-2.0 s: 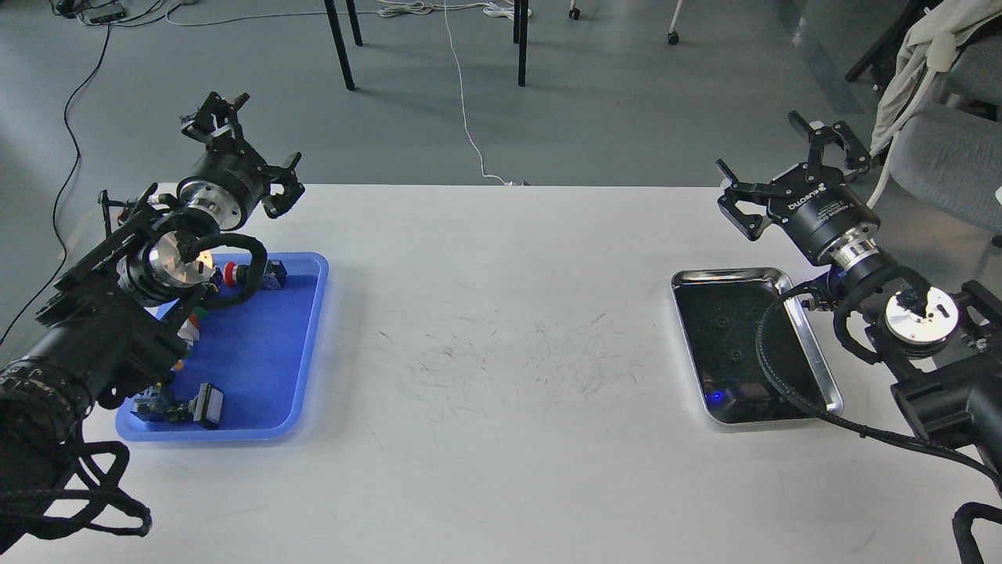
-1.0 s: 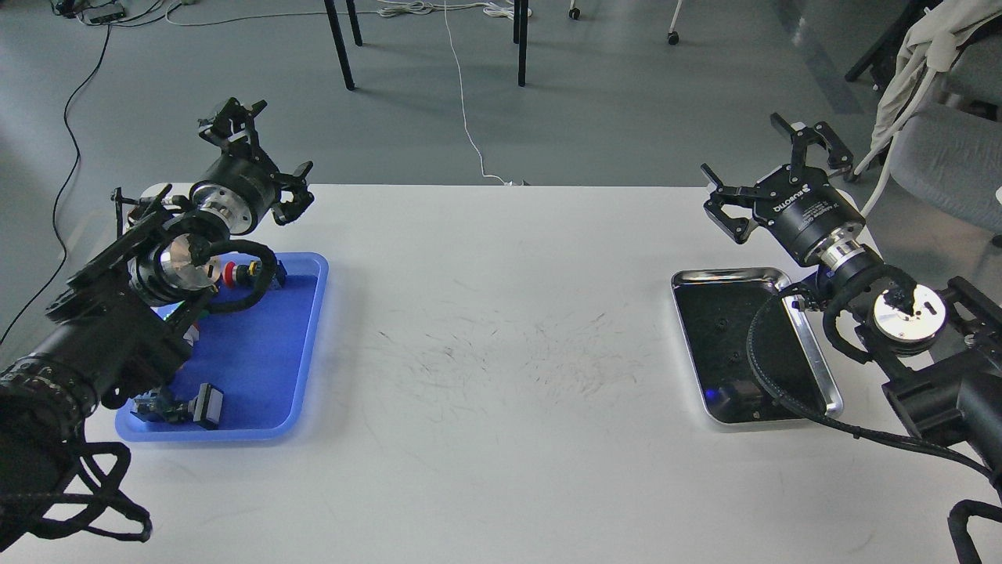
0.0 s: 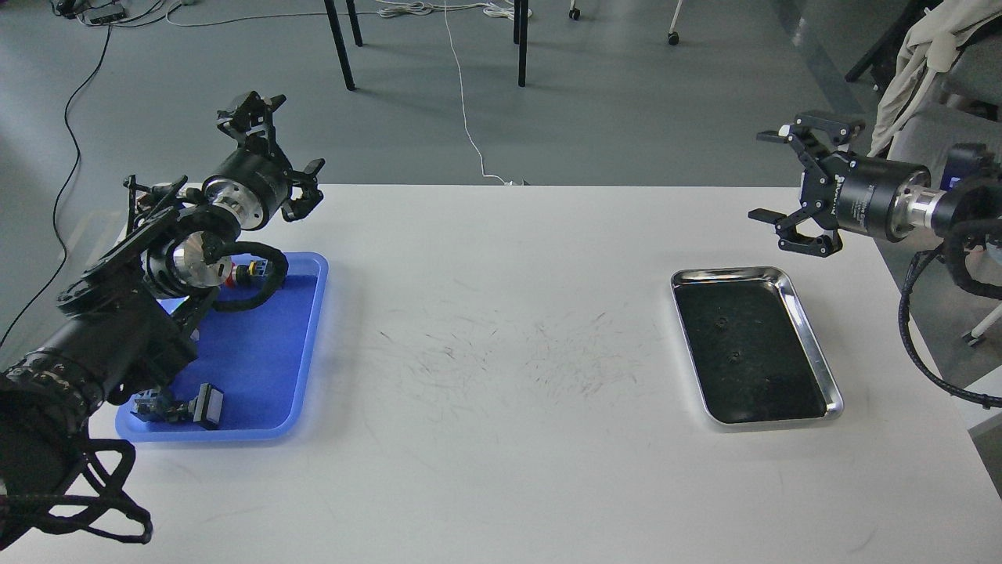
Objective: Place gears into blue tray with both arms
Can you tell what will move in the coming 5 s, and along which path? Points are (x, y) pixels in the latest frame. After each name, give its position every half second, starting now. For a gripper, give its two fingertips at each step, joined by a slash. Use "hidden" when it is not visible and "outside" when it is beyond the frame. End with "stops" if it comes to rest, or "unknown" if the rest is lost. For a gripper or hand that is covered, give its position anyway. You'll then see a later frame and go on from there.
small black gear: (722, 321) (722, 321) (722, 321) (722, 321) (722, 321) (722, 321) (722, 321) (699, 306) (573, 257) (500, 270) (467, 319)
robot's left gripper: (278, 103)/(316, 159) (275, 92)/(315, 150) (278, 100)/(315, 158) (276, 105)/(313, 162) (270, 109)/(308, 166) (262, 109)/(300, 166) (256, 110)/(295, 166) (254, 110)/(292, 167) (249, 112)/(288, 168) (241, 116)/(280, 172) (235, 115)/(274, 171)
robot's right gripper: (762, 136)/(753, 208) (761, 240)/(815, 277) (777, 287)/(841, 306) (723, 302)/(785, 305) (696, 317)/(754, 314) (698, 321)/(742, 318) (705, 327)/(726, 324) (715, 313)/(716, 313) (624, 250)/(626, 250) (515, 276)/(516, 276) (479, 331)/(480, 332)

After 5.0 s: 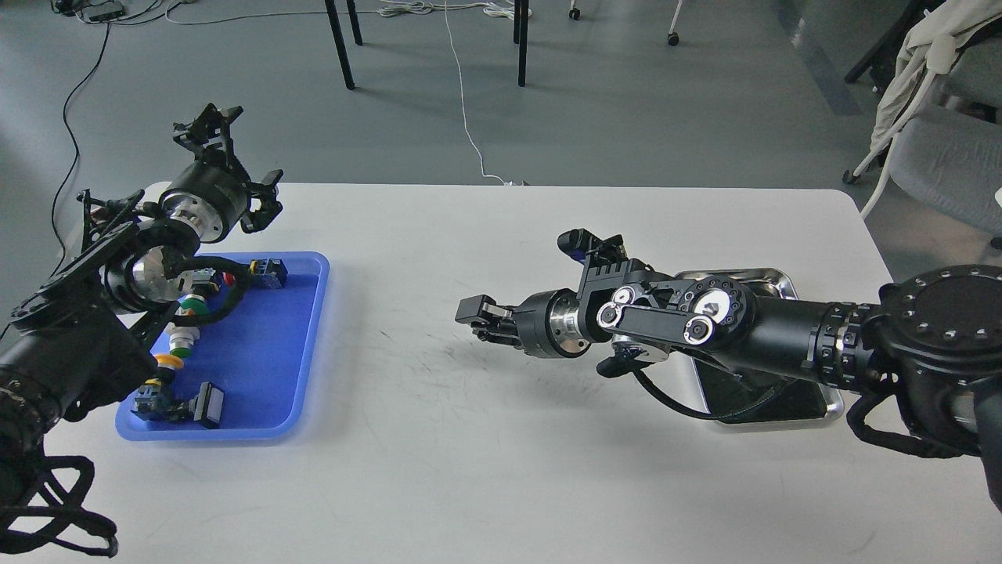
small black gear: (467, 318) (470, 341) (456, 360) (456, 360) (456, 360) (456, 360) (456, 360) (456, 360) (456, 360) (437, 338) (355, 292)
robot's left gripper: (235, 115)/(274, 171) (234, 113)/(274, 169) (234, 113)/(275, 169) (235, 112)/(275, 168) (294, 89)/(324, 150) (463, 233)/(432, 258) (507, 395)/(464, 359) (480, 376)/(437, 343) (470, 369)/(450, 353) (461, 350)/(458, 348) (332, 278)/(329, 275)
robot's right gripper: (478, 330)/(479, 330) (475, 350)/(491, 357) (462, 344)/(502, 363) (478, 182)/(513, 224) outside/(749, 52) (864, 139)/(801, 191) (832, 223)/(775, 269) (832, 234)/(775, 278) stops

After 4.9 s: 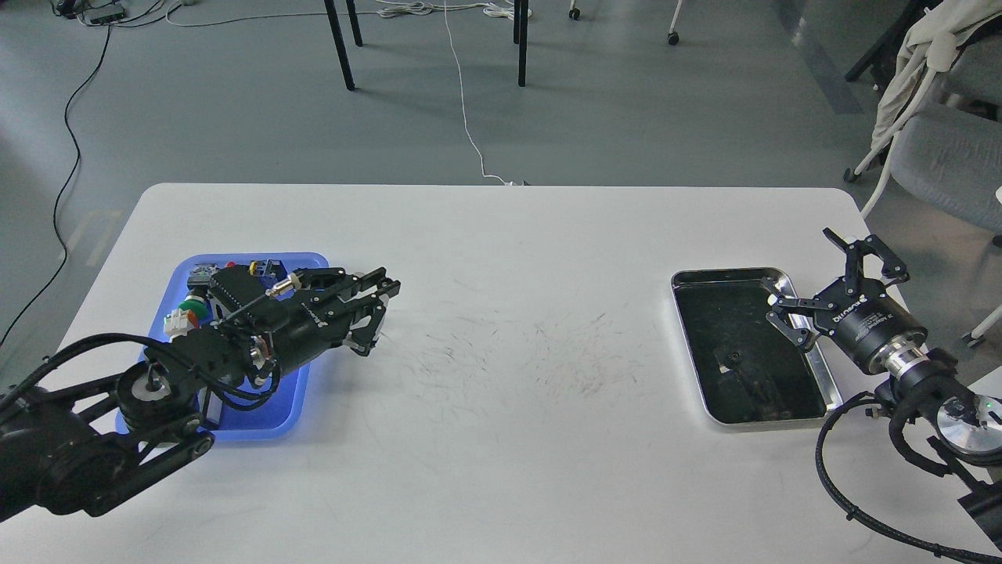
small black gear: (391, 287) (268, 305) (264, 317) stops
small black gear: (736, 356) (736, 356) (736, 356) (736, 356) (736, 356) (736, 356) hidden hidden hidden (728, 352) (723, 336)
robot's left gripper: (379, 280)/(376, 277) (269, 302)/(265, 301) (284, 316)/(235, 300) (274, 155)/(227, 164) (347, 108)/(363, 169) (367, 128)/(383, 189) (360, 123)/(378, 184) (357, 119)/(376, 180) stops
robot's right gripper: (825, 232)/(768, 276) (829, 234)/(772, 279) (830, 235)/(774, 280) (838, 216)/(781, 262) (755, 152)/(758, 217) (737, 325)/(799, 328) (727, 361)/(786, 352) (720, 363)/(774, 354) (723, 362)/(762, 355) (735, 355)/(744, 353) (735, 345)/(737, 345)

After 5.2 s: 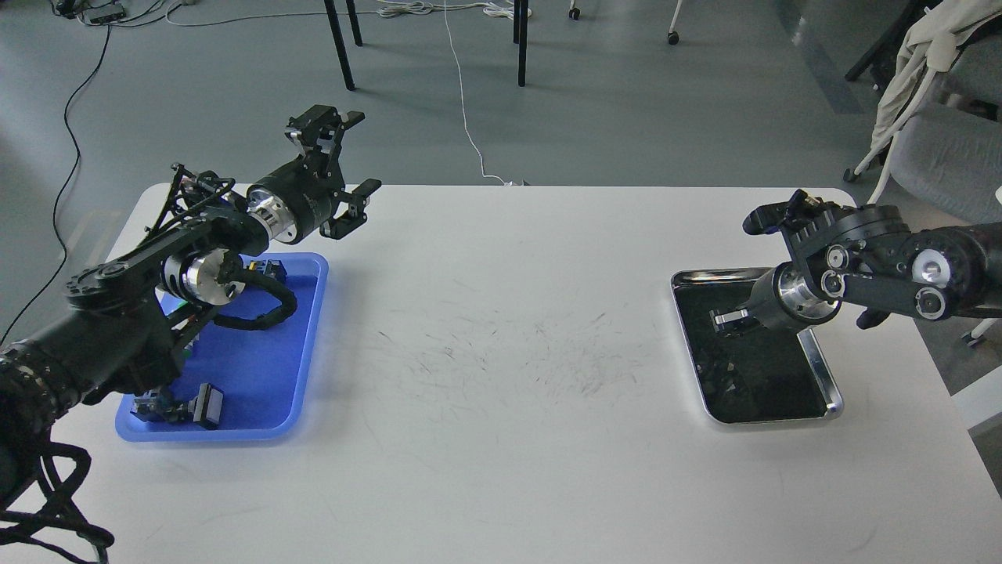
small black gear: (720, 326) (580, 262) (489, 305) (470, 358) (473, 369) (475, 372) (476, 374) (476, 374) (476, 374) (476, 374) (451, 361)
robot's left gripper: (355, 118)/(373, 179) (354, 116)/(372, 178) (337, 109)/(357, 171) (334, 103)/(355, 165) (336, 103)/(356, 166) (334, 102)/(355, 165) (347, 106)/(365, 168) (446, 212)/(419, 246) (496, 362)/(454, 319) (500, 379)/(466, 346) (492, 385)/(473, 367)
robot's right gripper: (729, 329)/(731, 328) (596, 264)/(597, 264) (489, 305)/(490, 306) (471, 357)/(472, 357) (460, 357)/(506, 378) (450, 230)/(492, 266) (736, 50)/(704, 121) (925, 154)/(854, 212) (888, 200)/(822, 248) (882, 202)/(819, 252) (880, 204)/(817, 254)

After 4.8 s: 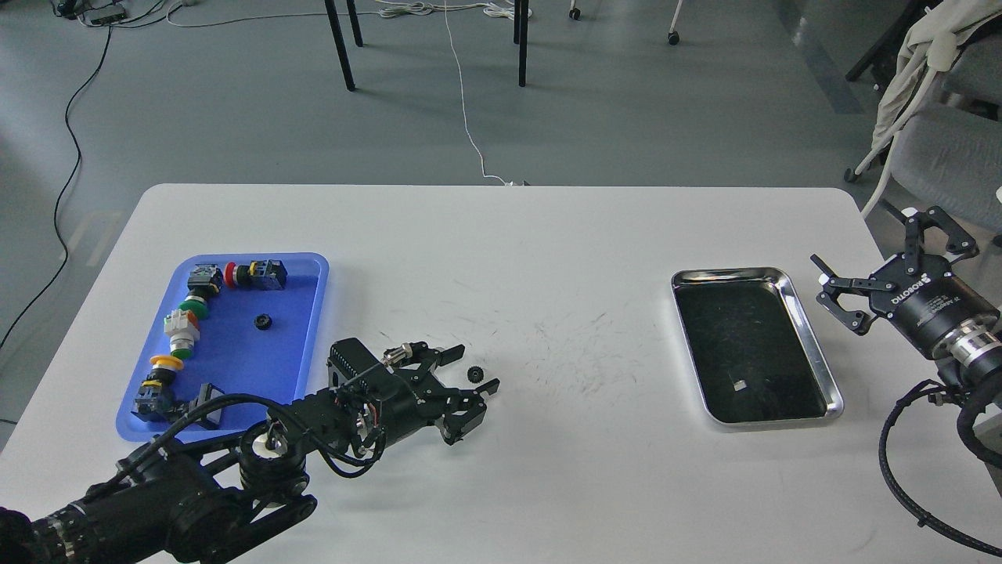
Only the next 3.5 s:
small black gear: (476, 374) (425, 348) (374, 321) (297, 316) (241, 336) (250, 350) stops
robot's left gripper: (497, 382)/(468, 355) (480, 383)/(477, 380) (449, 352)/(447, 350) (285, 301)/(282, 299) (236, 341)/(232, 339) (262, 353)/(217, 334) (250, 272)/(196, 261) (273, 78)/(285, 139)
robot's right gripper: (881, 203)/(818, 253) (880, 204)/(817, 254) (878, 202)/(816, 253) (879, 200)/(816, 251) (879, 200)/(817, 251) (878, 200)/(816, 251) (881, 189)/(818, 241) (894, 64)/(823, 126)

